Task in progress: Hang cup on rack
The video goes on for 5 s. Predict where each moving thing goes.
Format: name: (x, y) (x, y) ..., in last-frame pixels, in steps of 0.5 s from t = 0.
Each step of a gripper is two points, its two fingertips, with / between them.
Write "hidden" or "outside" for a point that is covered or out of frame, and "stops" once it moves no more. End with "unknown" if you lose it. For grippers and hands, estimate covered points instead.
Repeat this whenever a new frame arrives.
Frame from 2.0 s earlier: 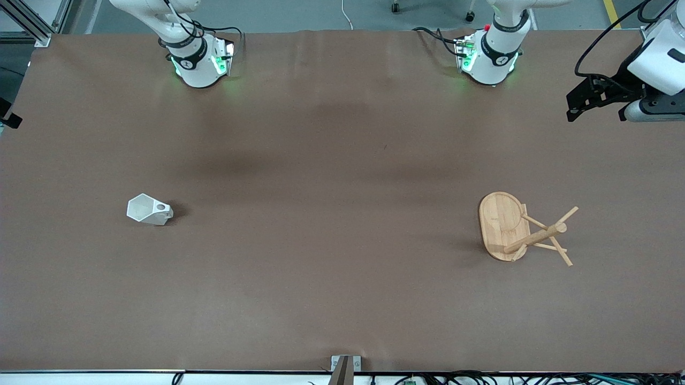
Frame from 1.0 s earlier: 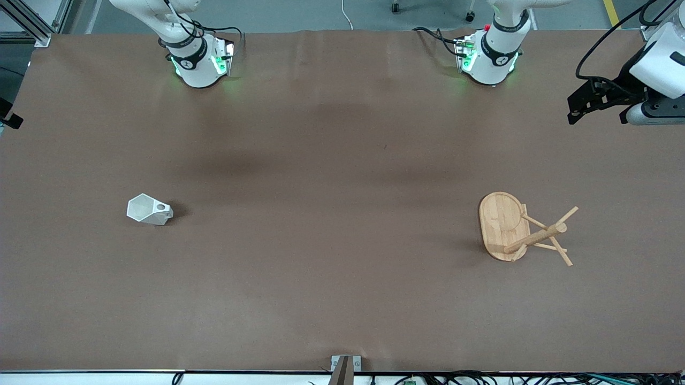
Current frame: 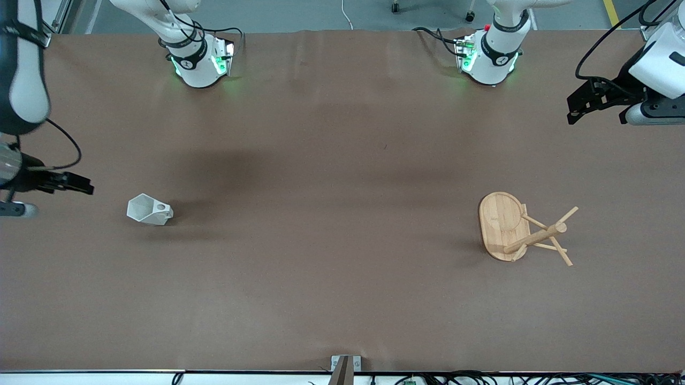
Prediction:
white faceted cup: (149, 210) (149, 210) (149, 210) (149, 210) (148, 211) (143, 206) (174, 189) (236, 171) (275, 156) (289, 147) (304, 137)
robot's left gripper: (571, 121)/(619, 120) (571, 121)/(619, 120) (570, 123)/(617, 122) (569, 124)/(617, 123) (569, 124)/(617, 123) (569, 123)/(616, 123) (492, 128)/(532, 142) (399, 103)/(426, 132) (351, 100)/(367, 133) (332, 87)/(342, 122) (333, 94)/(343, 129)
robot's right gripper: (53, 189)/(89, 190) (96, 212)/(127, 211) (111, 213)/(140, 212) (124, 213)/(142, 212) (134, 214)/(136, 214) (125, 209)/(127, 209) (168, 190)/(169, 190) (231, 174)/(232, 174) (288, 152)/(288, 151) (307, 139)/(307, 138) (310, 136)/(310, 136)

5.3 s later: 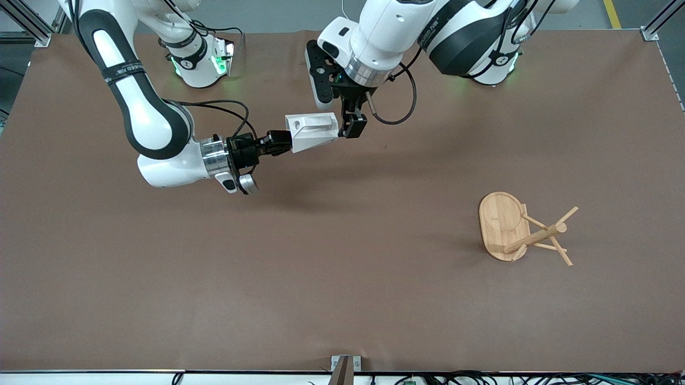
white faceted cup: (311, 132) (311, 132) (312, 132) (313, 134) (314, 135) (316, 138) (328, 152) (362, 169) (399, 187) (439, 201) (470, 202)
robot's left gripper: (333, 99)/(341, 134) (333, 105)/(342, 140) (328, 115)/(336, 150) (322, 119)/(328, 147) (322, 121)/(327, 147) (325, 124)/(330, 150) (338, 136)/(345, 162) (367, 151)/(385, 174) (399, 165)/(423, 185) (437, 178)/(464, 194) (456, 180)/(482, 190)
robot's right gripper: (311, 135)/(311, 135) (311, 135)/(311, 135) (312, 135)/(312, 135) (313, 136)/(313, 136) (313, 136)/(313, 134) (294, 144)/(297, 137) (209, 174)/(224, 168) (100, 180)/(130, 180) (37, 140)/(78, 144) outside/(42, 124) outside/(34, 124)

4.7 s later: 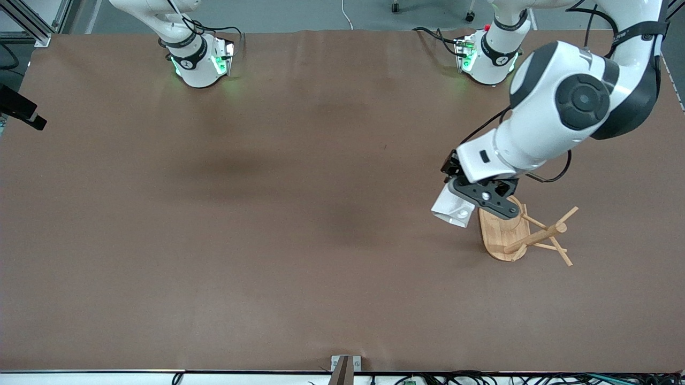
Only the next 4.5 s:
white faceted cup: (454, 205) (477, 201) (489, 206) (497, 210) (510, 216) (524, 224) (525, 232) stops
robot's left gripper: (448, 181)/(475, 194) (464, 181)/(490, 190) (479, 188)/(504, 195) (487, 191)/(512, 200) (498, 198)/(523, 207) (513, 203)/(538, 213) (514, 205)/(546, 217) (508, 172)/(546, 175) (565, 139)/(610, 143) (581, 116)/(630, 119)

